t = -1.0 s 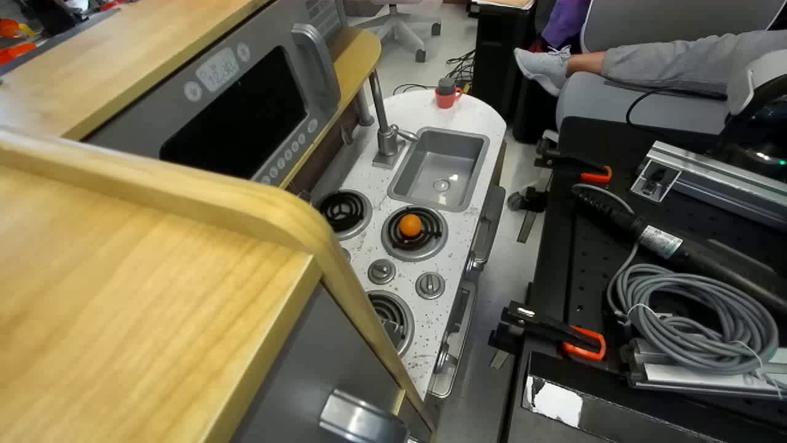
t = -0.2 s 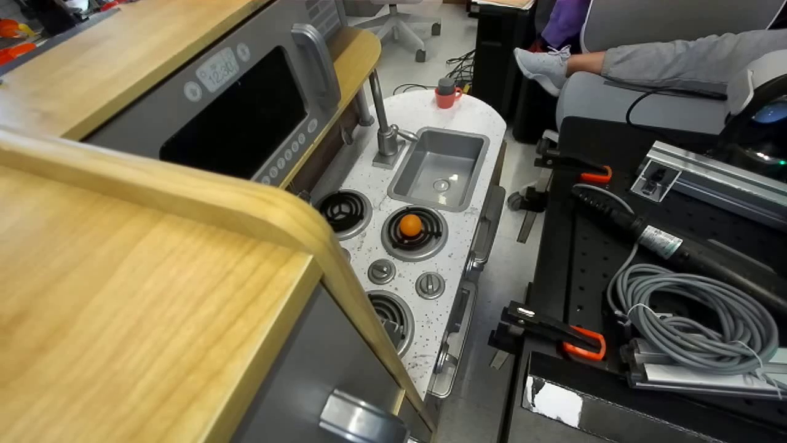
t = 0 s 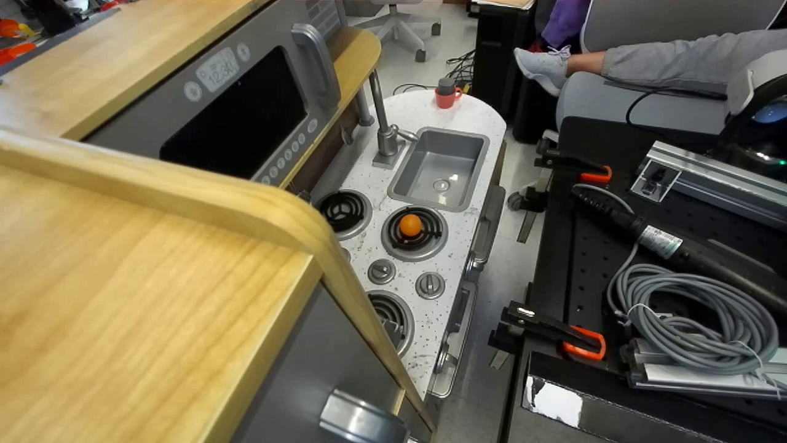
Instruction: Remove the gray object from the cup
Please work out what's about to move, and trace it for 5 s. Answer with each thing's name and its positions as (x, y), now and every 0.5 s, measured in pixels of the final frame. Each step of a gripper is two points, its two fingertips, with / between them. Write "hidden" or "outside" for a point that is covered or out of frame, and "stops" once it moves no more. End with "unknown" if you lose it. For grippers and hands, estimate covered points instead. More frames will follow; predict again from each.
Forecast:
gripper: outside outside outside (547, 32)/(543, 59) (529, 63)/(518, 87) (512, 76)/(498, 99) (485, 69)/(470, 90) (469, 64)/(454, 86) (459, 69)/(443, 90) (453, 76)/(443, 90) (452, 78)/(444, 89)

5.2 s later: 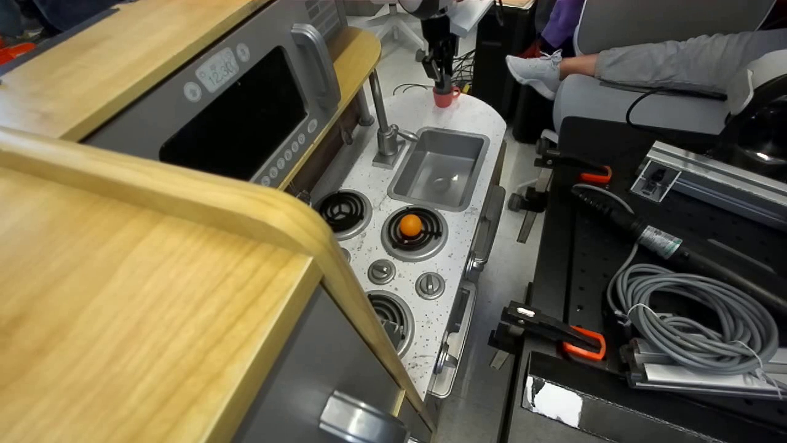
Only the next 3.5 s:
gray cylinder: (443, 91) (439, 86) (448, 85) (457, 92) (459, 101) stops
gripper: (449, 75)/(442, 86) (444, 71)/(437, 81) (453, 62)/(445, 71) (463, 77)/(456, 86) (466, 87)/(459, 97) (467, 87)/(457, 103) (475, 59)/(463, 79) (467, 12)/(457, 35)

